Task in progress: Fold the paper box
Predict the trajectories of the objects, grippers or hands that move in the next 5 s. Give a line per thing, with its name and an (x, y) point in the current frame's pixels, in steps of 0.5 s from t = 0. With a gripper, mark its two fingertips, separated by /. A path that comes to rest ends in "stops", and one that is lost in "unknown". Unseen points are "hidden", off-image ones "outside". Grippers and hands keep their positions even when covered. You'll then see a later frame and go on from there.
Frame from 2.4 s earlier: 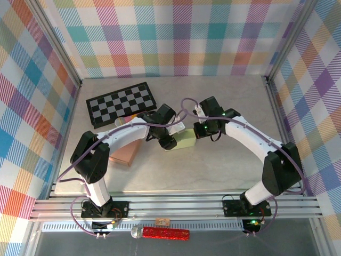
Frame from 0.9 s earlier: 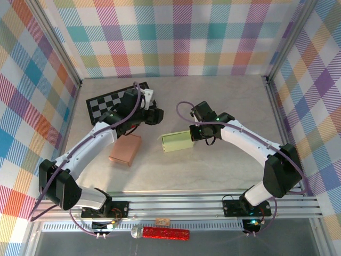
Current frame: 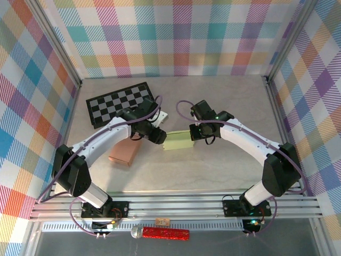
robot's left gripper: (154, 134)/(162, 139) (158, 135)/(161, 137) (160, 136)/(161, 137) (162, 137)/(162, 138) (164, 137)/(164, 137) (165, 136)/(165, 136) (165, 137)/(165, 137) (165, 140)/(165, 140) (165, 144)/(165, 144) (165, 144)/(165, 144) (162, 137)/(168, 136)
robot's right gripper: (195, 134)/(195, 134) (195, 134)/(195, 134) (195, 134)/(195, 134) (195, 134)/(196, 134) (196, 133)/(196, 133) (196, 133)/(197, 133) (196, 133)/(196, 133) (195, 135)/(196, 135) (193, 131)/(203, 136) (193, 125)/(199, 134) (195, 130)/(199, 137)

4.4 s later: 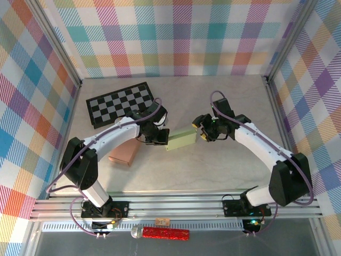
light green paper box: (180, 139) (180, 139) (180, 139) (180, 139) (181, 139) (181, 139) (180, 139) (180, 140) (181, 142) (182, 145) (184, 147)
robot's left gripper: (165, 144)/(165, 144) (162, 139)/(168, 139) (163, 138)/(169, 135) (164, 140)/(167, 138) (165, 139)/(167, 138) (165, 139)/(167, 139) (166, 140)/(168, 139) (161, 141)/(167, 139) (154, 132)/(161, 130) (149, 129)/(156, 127) (144, 126)/(151, 124)
robot's right gripper: (194, 126)/(200, 134) (194, 129)/(199, 137) (195, 132)/(199, 139) (195, 133)/(199, 139) (195, 132)/(199, 138) (192, 127)/(198, 140) (188, 130)/(192, 140) (185, 131)/(189, 137) (183, 132)/(188, 139) (191, 135)/(201, 144) (200, 128)/(215, 138)

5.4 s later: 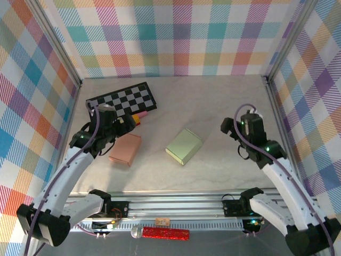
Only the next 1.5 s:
robot's left gripper: (112, 131)/(130, 122) (90, 146)/(109, 139) (99, 135)/(116, 129) (104, 127)/(121, 123)
robot's right gripper: (227, 123)/(246, 131) (234, 139)/(254, 142) (227, 129)/(246, 130) (227, 125)/(245, 126)

